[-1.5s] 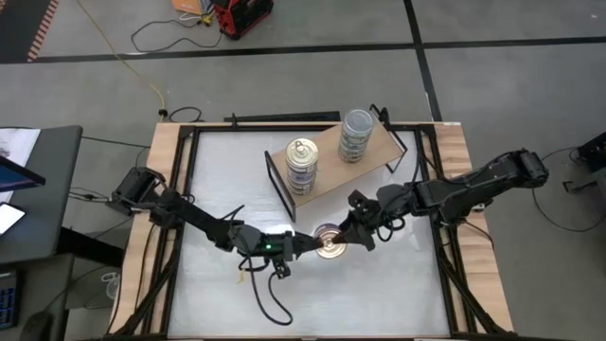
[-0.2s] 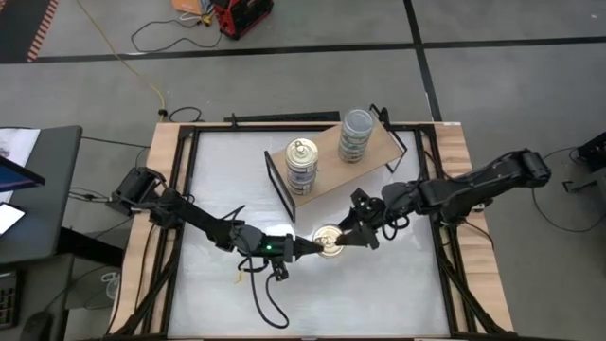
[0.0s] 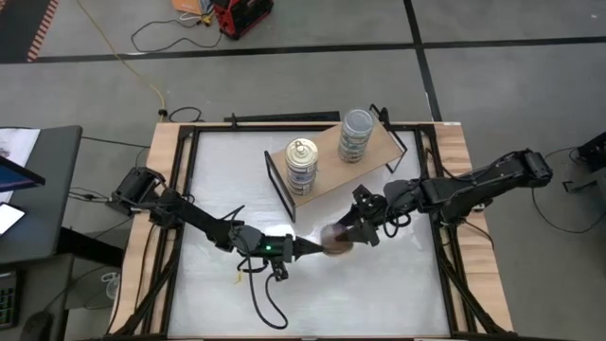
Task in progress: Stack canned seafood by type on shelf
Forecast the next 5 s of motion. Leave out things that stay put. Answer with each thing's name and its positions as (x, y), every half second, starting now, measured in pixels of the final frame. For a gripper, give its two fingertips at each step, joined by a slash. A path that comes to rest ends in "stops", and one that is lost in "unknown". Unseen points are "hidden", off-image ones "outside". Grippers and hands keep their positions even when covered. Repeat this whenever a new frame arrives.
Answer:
gold pull-tab seafood can: (336, 240) (337, 245) (338, 251) (339, 254) (337, 251) (335, 247) (331, 249) (328, 248) (327, 257) (378, 292) (379, 293)
robot's left gripper: (323, 248)/(322, 247) (307, 268)/(304, 272) (315, 256)/(311, 266) (315, 251)/(311, 263) (322, 249)/(320, 261) (322, 250)/(320, 265) (325, 254)/(321, 270) (325, 253)/(320, 268) (327, 251)/(322, 266) (318, 247)/(313, 262) (320, 279)/(310, 294)
robot's right gripper: (336, 240)/(335, 228) (351, 248)/(358, 231) (352, 258)/(357, 238) (353, 265)/(358, 244) (346, 263)/(350, 242) (340, 258)/(343, 238) (334, 262)/(335, 238) (330, 264)/(330, 239) (319, 268)/(317, 241) (339, 255)/(340, 233) (377, 293)/(377, 272)

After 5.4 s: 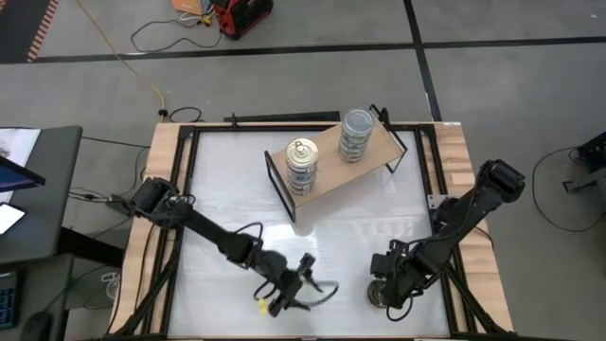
gold pull-tab seafood can: (380, 294) (380, 293) (378, 275) (359, 260) (356, 260) (353, 259) (353, 259) (356, 259) (359, 255) (360, 249) (361, 243)
robot's left gripper: (321, 295)/(310, 311) (309, 281)/(300, 297) (290, 259)/(283, 276) (288, 253)/(282, 270) (306, 247)/(303, 265) (342, 250)/(339, 267) (355, 248)/(349, 271) (351, 250)/(346, 266) (353, 247)/(349, 260) (352, 242)/(349, 254) (354, 235)/(351, 247)
robot's right gripper: (381, 287)/(384, 270) (382, 284)/(383, 275) (377, 258)/(377, 257) (375, 231)/(377, 228) (365, 247)/(369, 229) (375, 247)/(381, 229) (380, 256)/(385, 237) (378, 255)/(383, 236) (376, 255)/(381, 237) (376, 254)/(381, 235) (379, 250)/(384, 231)

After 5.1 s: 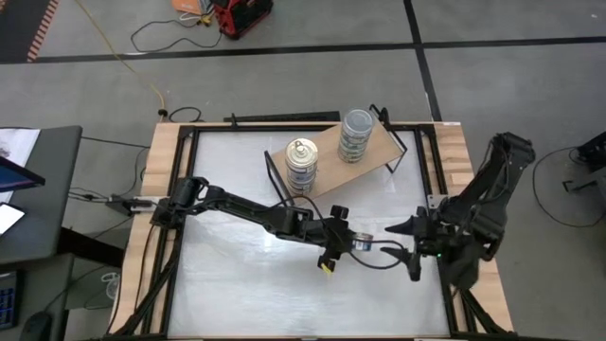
gold pull-tab seafood can: (361, 242) (361, 240) (361, 239) (361, 238) (357, 230) (338, 192) (302, 153) (304, 145) stops
robot's left gripper: (354, 235)/(351, 248) (354, 234)/(351, 247) (354, 232)/(351, 246) (354, 231)/(350, 244) (353, 228)/(348, 241) (329, 185)/(328, 199) (290, 146)/(292, 161) (296, 137)/(297, 151) (296, 139)/(296, 153) (293, 142)/(291, 156) (295, 147)/(292, 164)
robot's right gripper: (381, 248)/(385, 229) (387, 241)/(390, 222) (390, 240)/(391, 220) (394, 233)/(395, 215) (395, 232)/(396, 212) (389, 223)/(393, 201) (386, 218)/(392, 196) (386, 223)/(391, 201) stops

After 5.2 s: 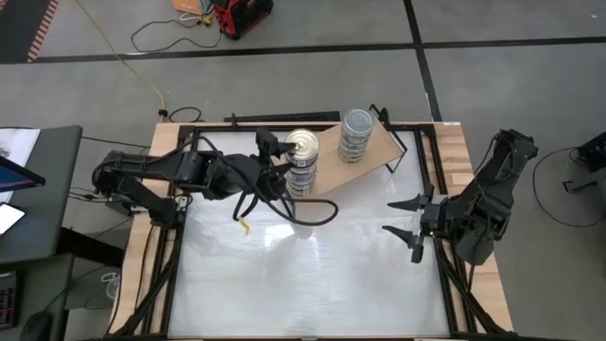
robot's left gripper: (295, 148)/(292, 166) (296, 147)/(294, 165) (294, 192)/(289, 212) (294, 235)/(283, 256) (281, 216)/(273, 237) (273, 216)/(266, 234) (266, 212)/(261, 230) (261, 209)/(257, 222) (250, 200)/(249, 212) (240, 201)/(238, 213) (236, 198)/(235, 210)
robot's right gripper: (383, 225)/(388, 203) (385, 220)/(390, 199) (389, 210)/(396, 192) (401, 196)/(406, 181) (412, 189)/(411, 172) (410, 184)/(412, 167) (417, 172)/(420, 154) (411, 178)/(414, 160) (411, 174)/(416, 156) (422, 164)/(426, 145) (402, 181)/(406, 164)

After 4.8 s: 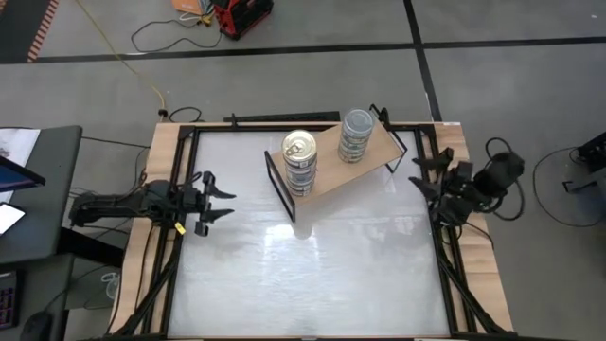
robot's right gripper: (409, 177)/(413, 159) (397, 183)/(401, 166) (392, 178)/(396, 163) (389, 178)/(392, 163) (380, 187)/(384, 173) stops

